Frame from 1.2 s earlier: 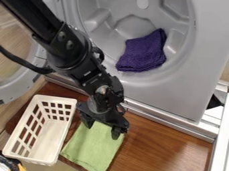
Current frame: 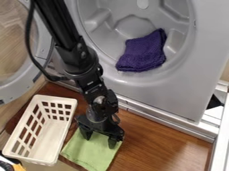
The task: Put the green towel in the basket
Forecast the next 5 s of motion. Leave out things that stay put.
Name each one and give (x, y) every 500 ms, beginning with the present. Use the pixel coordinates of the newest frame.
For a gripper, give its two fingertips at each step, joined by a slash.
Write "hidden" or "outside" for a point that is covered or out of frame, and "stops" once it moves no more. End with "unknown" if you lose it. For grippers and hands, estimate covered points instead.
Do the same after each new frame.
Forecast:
green towel: (94, 145) (96, 147) (97, 149) (97, 145) (90, 135) (71, 126) (50, 129) (43, 136) (47, 140) (53, 138) (54, 136)
white plastic basket: (41, 130) (41, 130) (41, 130) (41, 130) (41, 130) (41, 130) (41, 130) (41, 130) (43, 131) (47, 132) (48, 132)
black robot gripper: (88, 140)/(111, 148) (95, 141)/(112, 148) (101, 142)/(111, 147) (100, 136)/(107, 139) (91, 123)/(98, 126) (70, 113)/(79, 115) (47, 117)/(57, 119) (40, 125)/(51, 127) (42, 130)/(58, 131) (43, 128)/(70, 129) (47, 121)/(74, 123)

